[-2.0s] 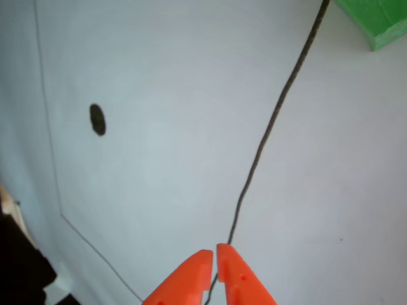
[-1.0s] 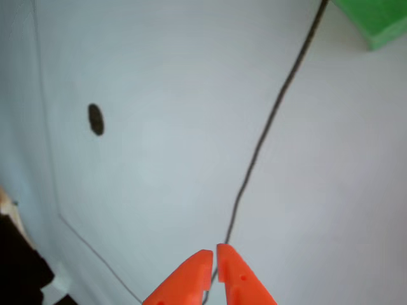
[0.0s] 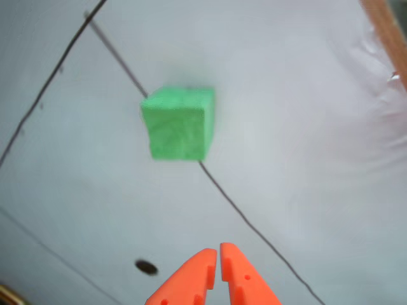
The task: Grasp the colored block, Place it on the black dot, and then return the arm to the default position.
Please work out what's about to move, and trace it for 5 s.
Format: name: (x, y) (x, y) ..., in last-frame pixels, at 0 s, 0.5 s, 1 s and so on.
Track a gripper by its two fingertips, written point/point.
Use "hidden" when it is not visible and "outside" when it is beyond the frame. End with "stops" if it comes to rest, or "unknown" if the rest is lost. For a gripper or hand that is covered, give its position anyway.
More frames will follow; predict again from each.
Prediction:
green block: (179, 123) (172, 182) (201, 200) (210, 199) (212, 203) (189, 201) (151, 217) (150, 235) (151, 249) (163, 251) (174, 253)
orange gripper: (212, 250)/(226, 243) (213, 249)/(226, 243) (213, 250)/(226, 243) (213, 249)/(226, 243) (205, 247)/(226, 243) (114, 240)/(226, 242) (69, 248)/(226, 243) (60, 250)/(226, 243) (60, 251)/(227, 243) (91, 245)/(227, 243) (123, 240)/(228, 243)

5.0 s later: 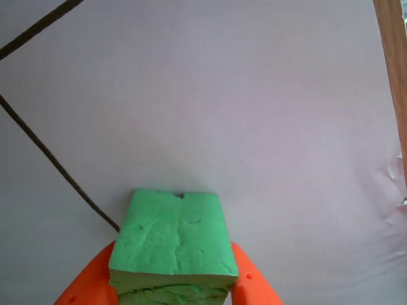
green block: (174, 253) (182, 253) (189, 253) (191, 253) (191, 253) (191, 253) (191, 253) (191, 253) (190, 254) (188, 254) (176, 241)
orange gripper: (123, 240)/(228, 243) (134, 241)/(228, 243) (145, 242)/(228, 243) (147, 243)/(227, 243) (147, 243)/(227, 243) (147, 243)/(227, 243) (147, 243)/(227, 243) (147, 243)/(227, 243) (146, 243)/(226, 243) (145, 243)/(225, 243) (116, 246)/(224, 243)

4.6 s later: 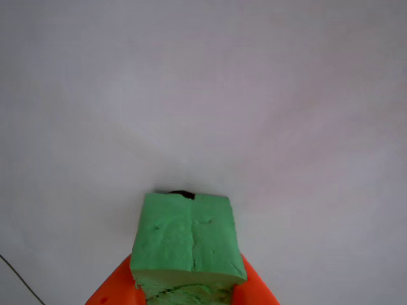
green block: (188, 254) (173, 237) (158, 221) (147, 198) (140, 165) (133, 131) (133, 114) (146, 123) (129, 125) (78, 121) (76, 125)
orange gripper: (145, 243)/(225, 243) (109, 247)/(224, 242) (72, 251)/(223, 242) (72, 253)/(223, 242) (125, 252)/(224, 243) (178, 251)/(224, 244) (210, 251)/(223, 245) stops

